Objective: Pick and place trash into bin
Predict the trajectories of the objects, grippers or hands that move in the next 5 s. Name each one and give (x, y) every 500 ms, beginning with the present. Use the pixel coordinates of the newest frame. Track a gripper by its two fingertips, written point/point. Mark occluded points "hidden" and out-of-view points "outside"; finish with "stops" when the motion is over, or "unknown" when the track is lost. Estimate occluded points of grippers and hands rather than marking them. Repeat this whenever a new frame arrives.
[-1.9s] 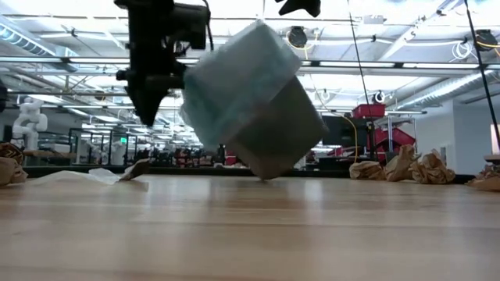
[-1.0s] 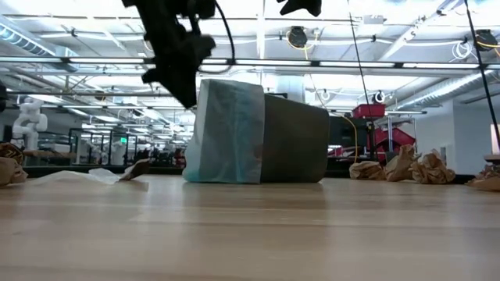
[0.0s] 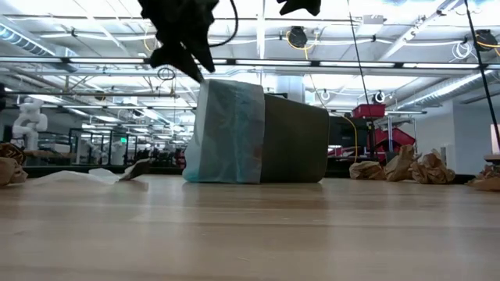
dark bin with plastic liner: (257, 133) (256, 133) (237, 121) (214, 107) (192, 94) (186, 100) (189, 104) stops
brown and white wrapper: (123, 172) (123, 172) (123, 172) (123, 172) (123, 172) (104, 171) (96, 170) stops
robot's left gripper: (203, 81)/(212, 71) (207, 102)/(217, 95) (213, 98)/(213, 98) (203, 39)/(203, 39) (204, 5)/(204, 5) (235, 51)/(235, 51) (241, 54)/(248, 42) (255, 18)/outside (257, 4)/outside outside outside
robot's right gripper: outside/(282, 11) outside/(282, 11) outside/(282, 10) outside/(281, 9) outside/(280, 9) outside/(281, 9) outside/(281, 10) (293, 1)/(296, 11) outside/(305, 2) (300, 31)/(300, 32) (285, 43)/(284, 45)

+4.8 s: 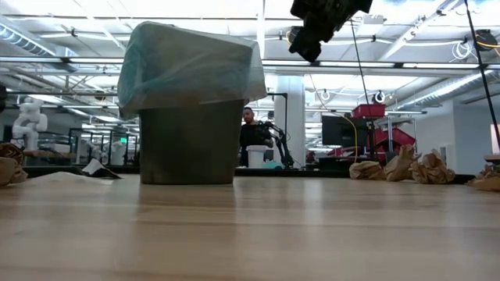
dark bin with plastic liner: (191, 104) (191, 104) (191, 104) (190, 104) (188, 104) (188, 104) (189, 104) (189, 104) (189, 104) (191, 104) (221, 106)
robot's left gripper: outside outside outside outside outside outside outside (181, 12)/(181, 12) (218, 41)/(218, 41) (245, 79)/(245, 79) (276, 70)/(276, 70)
robot's right gripper: (290, 48)/(290, 48) (274, 55)/(271, 62) (260, 66)/(258, 73) (251, 93)/(251, 94) (249, 110)/(249, 110) (254, 107)/(254, 109) (276, 69)/(277, 79) (305, 42)/(305, 42) (311, 37)/(312, 37) (318, 32)/(318, 32) (319, 31)/(319, 31)

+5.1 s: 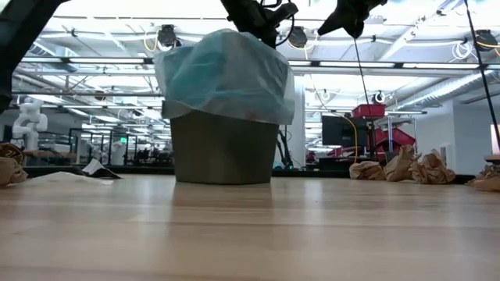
dark bin with plastic liner: (224, 107) (226, 108) (226, 108) (226, 108) (245, 104) (274, 98) stops
robot's left gripper: (280, 66)/(280, 66) (240, 45)/(240, 45) (215, 57)/(215, 57) (212, 78)/(212, 78) (227, 84)/(227, 84) (256, 65)/(256, 65) (227, 76)/(227, 76) (270, 52)/(270, 52) outside outside outside

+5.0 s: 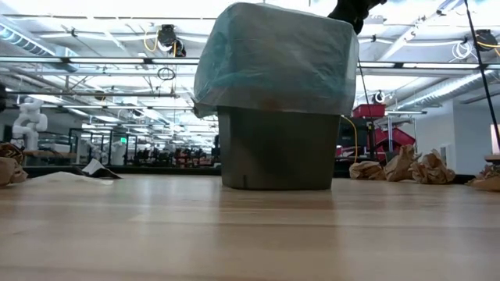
brown and white wrapper: (96, 170) (96, 170) (96, 170) (96, 170) (96, 170) (99, 170) (123, 155) (162, 117) (205, 71) (248, 25) hidden
robot's left gripper: outside (164, 49)/(164, 49) (133, 108)/(133, 108) (115, 134)/(119, 136) (96, 160)/(100, 167) (101, 176)/(104, 184) (125, 168)/(125, 168) (164, 75)/(164, 75) outside outside (260, 9)/outside
robot's right gripper: (319, 30)/(319, 30) (318, 28)/(318, 28) (318, 29)/(318, 29) (320, 30)/(320, 31) (317, 27)/(317, 27) (314, 22)/(314, 22) (312, 19)/(312, 19) (311, 18)/(311, 18) (310, 14)/(310, 14) stops

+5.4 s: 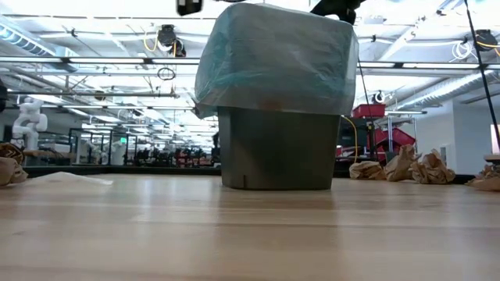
clear plastic wrapper: (66, 179) (66, 179) (66, 179) (66, 179) (66, 179) (74, 180) (80, 181) (80, 180) (80, 180) (82, 179) (90, 169)
robot's left gripper: outside (141, 4)/(141, 4) (142, 54)/(142, 54) (87, 106)/(87, 106) (64, 153)/(66, 153) (53, 186)/(49, 193) (86, 123)/(87, 123) (108, 94)/(112, 94) (95, 151)/(99, 158) (93, 170)/(95, 182) (79, 175)/(76, 191)

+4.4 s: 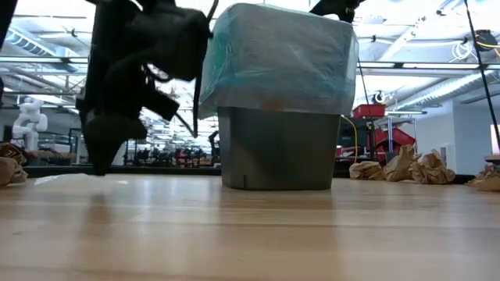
clear plastic wrapper: (80, 180) (89, 170) (97, 160) (140, 88) (212, 22) (262, 7) (273, 12) hidden hidden hidden hidden
robot's left gripper: (97, 166)/(99, 176) (80, 173)/(77, 190) (95, 175)/(95, 175) (129, 64)/(129, 64) outside outside (273, 5)/(273, 5) (256, 44)/(259, 40) (254, 21)/(257, 14) outside outside
robot's right gripper: (309, 13)/(309, 13) (309, 13)/(309, 13) (310, 11)/(310, 11) (313, 5)/(313, 5) (312, 3)/(312, 3) outside outside outside (339, 32)/(342, 36) (358, 99)/(363, 100) (355, 135)/(363, 135)

